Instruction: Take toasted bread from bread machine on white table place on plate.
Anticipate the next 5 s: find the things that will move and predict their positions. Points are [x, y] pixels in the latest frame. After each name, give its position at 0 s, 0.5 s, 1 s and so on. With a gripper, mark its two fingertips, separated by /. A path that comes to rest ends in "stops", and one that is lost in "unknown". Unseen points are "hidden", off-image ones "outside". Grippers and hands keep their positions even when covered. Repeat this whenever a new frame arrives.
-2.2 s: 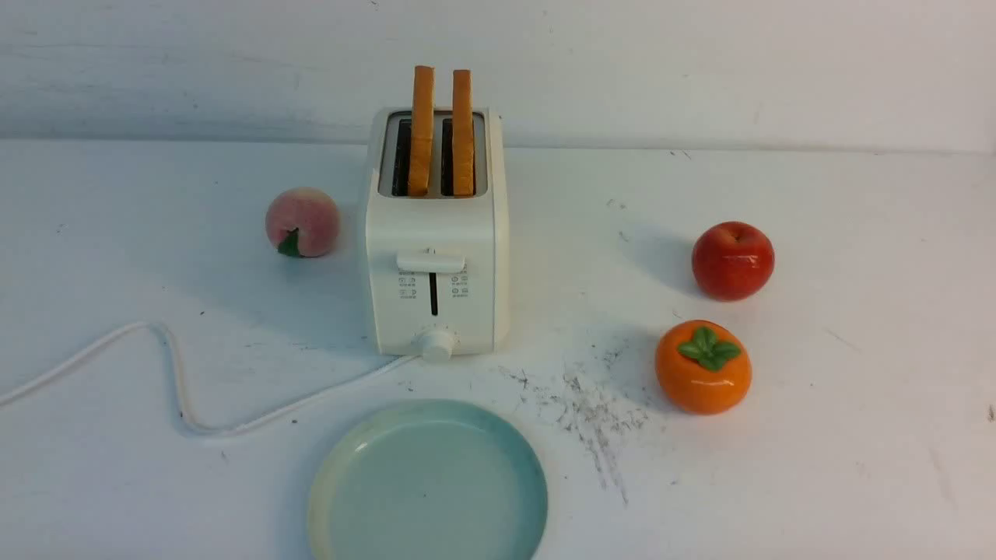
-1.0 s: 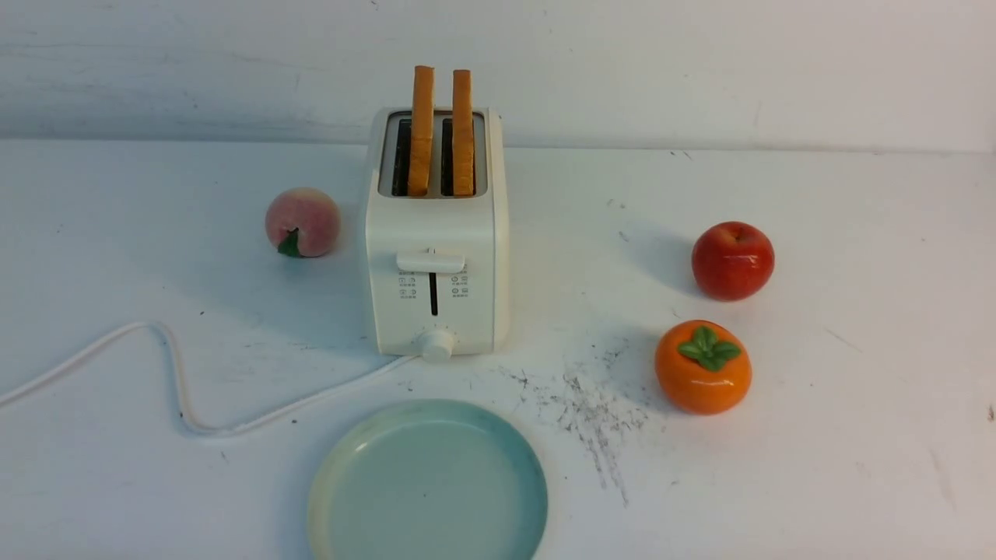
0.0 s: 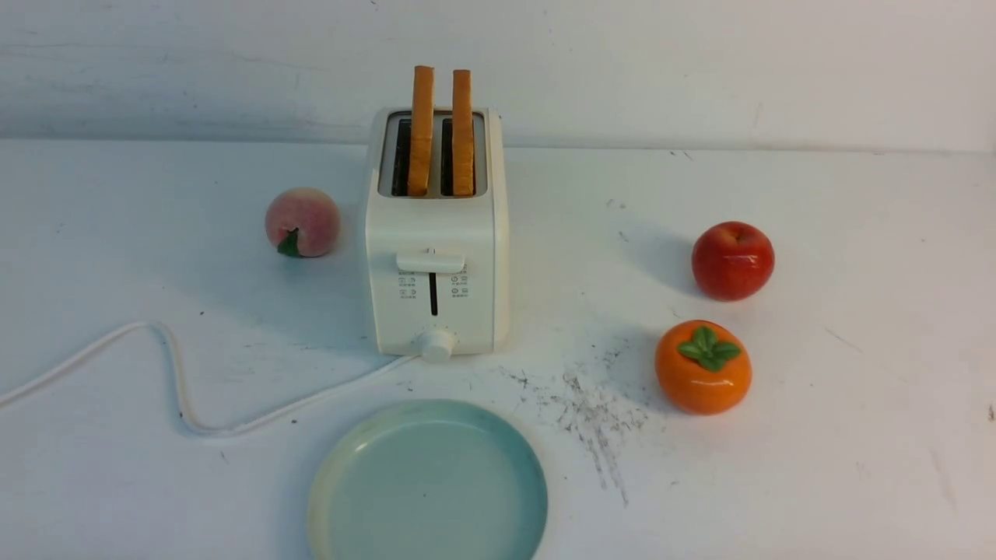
slice of toast: [462, 146] [462, 146] [462, 146] [462, 146] [462, 146] [462, 146] [462, 145] [464, 108] [579, 18] [546, 131] [470, 295]
robot's right gripper: outside outside outside [863, 418]/[865, 418] [568, 274]/[572, 273] [449, 149]/[494, 146] [442, 138]/[489, 137] [472, 126]/[483, 124] outside [762, 85]/[776, 82] [559, 388]/[567, 390]

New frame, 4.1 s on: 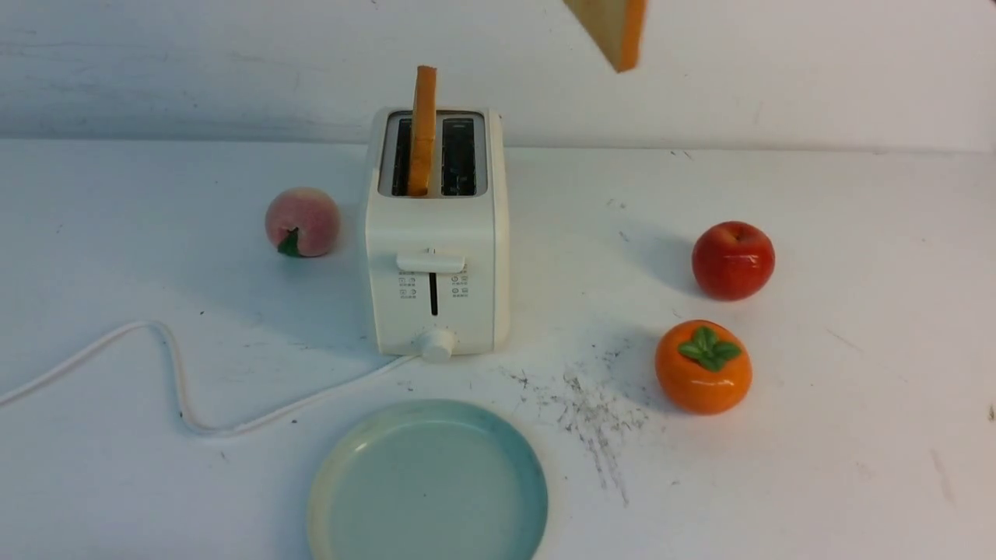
slice of toast: [607, 0] [531, 164] [455, 328] [398, 462] [417, 475] [430, 486] [436, 496] stops
robot's left gripper: outside outside outside outside outside outside outside [84, 438]/[84, 438] [263, 205]/[263, 205] [411, 77]/[422, 74] [397, 94]/[454, 84]
robot's right gripper: outside [734, 141]/[747, 138] [529, 382]/[535, 385] [441, 439]/[450, 441] [452, 473]/[484, 472] [478, 498]/[525, 479] [565, 414]/[610, 394] [767, 316]/[767, 316] outside outside outside

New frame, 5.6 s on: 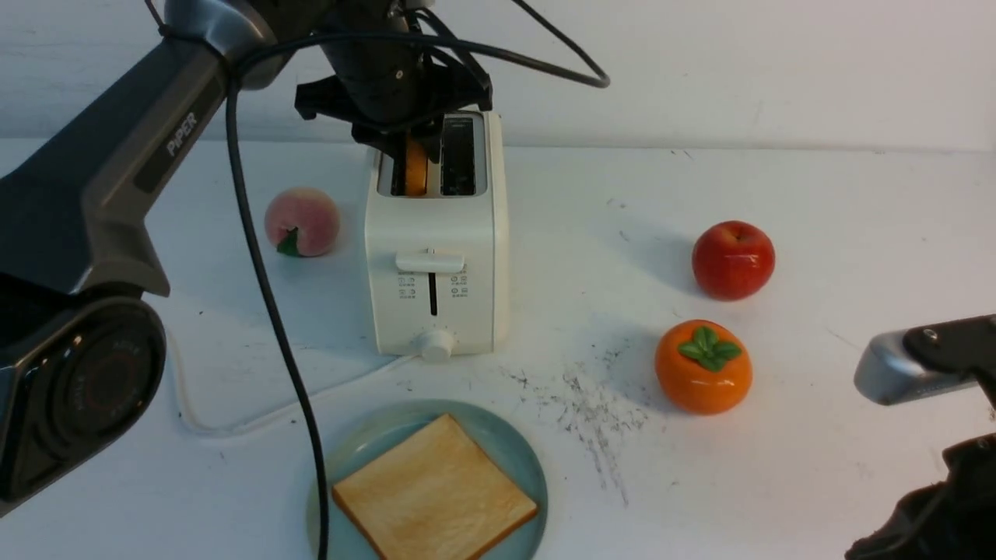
slice of toast: [417, 146] [433, 0] [392, 271] [447, 388] [480, 462] [472, 462] [458, 463] [443, 478] [437, 484] stops
robot's left gripper: [411, 154]/[434, 152] outside [338, 282]/[354, 280] [445, 456]/[457, 452] [441, 481]/[452, 476] [427, 484]/[440, 480] [389, 480]/[438, 474] [329, 487]/[382, 493] [302, 446]/[323, 447] [308, 350]/[308, 350] [308, 359]/[308, 359]
robot's right gripper: outside [867, 547]/[870, 545] [907, 486]/[910, 485] [870, 466]/[874, 465] [863, 469]/[868, 468] [862, 470]/[868, 468] [862, 480]/[871, 478] [852, 486]/[863, 483] outside outside outside

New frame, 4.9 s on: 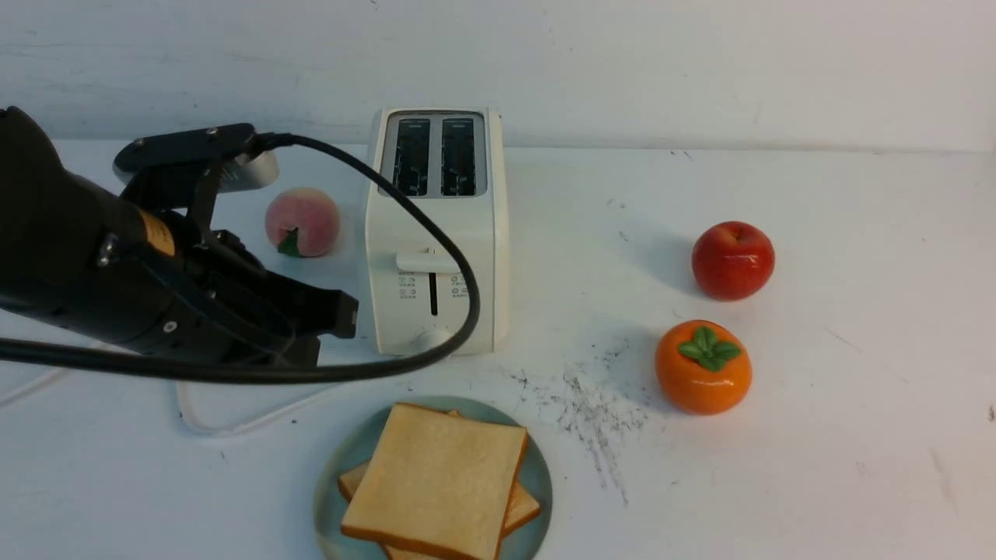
robot's left gripper: [308, 357]/[309, 357] [308, 359]/[309, 359] [309, 359]/[309, 359] [309, 353]/[309, 353] [309, 351]/[310, 351] [309, 351]/[311, 351] [293, 347]/[297, 347] [166, 380]/[171, 380] outside outside outside

